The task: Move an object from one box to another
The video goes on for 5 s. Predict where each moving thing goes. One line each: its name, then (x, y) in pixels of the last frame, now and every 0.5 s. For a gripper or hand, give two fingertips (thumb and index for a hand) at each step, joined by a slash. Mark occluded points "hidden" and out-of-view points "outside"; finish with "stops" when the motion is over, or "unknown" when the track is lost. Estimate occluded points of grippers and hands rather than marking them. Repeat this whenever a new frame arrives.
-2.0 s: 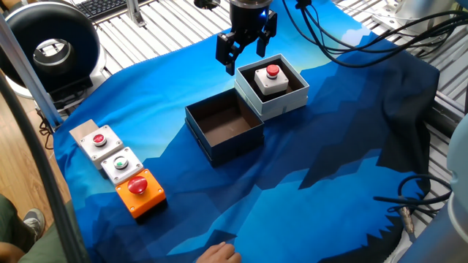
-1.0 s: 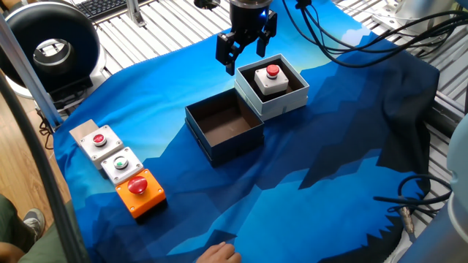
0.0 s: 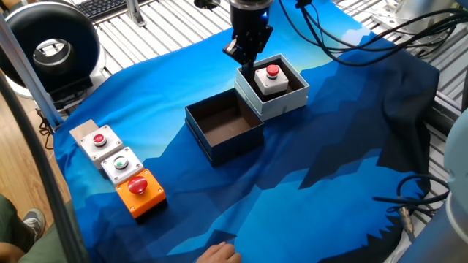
gripper: (246, 72)/(246, 72) (246, 72)/(246, 71) (246, 71)/(246, 71) (248, 70)/(248, 69) (245, 70)/(250, 65) (251, 62)/(257, 50) (259, 69)/(262, 50) (269, 76)/(265, 56) (270, 85)/(264, 65) (269, 92)/(263, 72) (270, 94)/(264, 73)

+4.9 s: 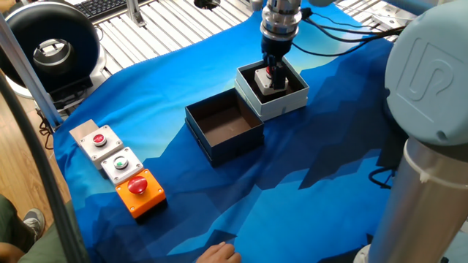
grey switch box with red mushroom button: (271, 81) (272, 82) (272, 82) (273, 78) (271, 72) (266, 59) (253, 59) (229, 72) (214, 89) (213, 103) (214, 110)
gripper: (270, 94)/(264, 73) (271, 92)/(266, 72) (270, 93)/(265, 75) (268, 84)/(268, 84) (269, 76)/(270, 76) (265, 58)/(265, 58) (247, 56)/(247, 56) (219, 74)/(219, 74) (207, 90)/(207, 89) (207, 102)/(208, 102) (202, 113)/(217, 106)

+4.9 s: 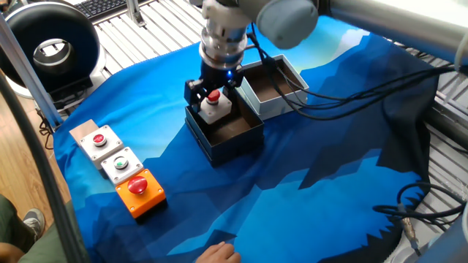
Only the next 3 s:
grey switch box with red mushroom button: (214, 109) (215, 115) (216, 121) stops
human hand: (238, 255)/(230, 246) (238, 255)/(230, 246) (238, 255)/(230, 246) (238, 255)/(230, 246) (238, 255)/(230, 246) (238, 255)/(230, 246) (235, 248)/(225, 236)
gripper: (203, 108)/(213, 105) (200, 119)/(221, 108) (201, 124)/(223, 109) (205, 123)/(225, 108) (214, 105)/(225, 98) (231, 72)/(231, 72) (253, 46)/(253, 45)

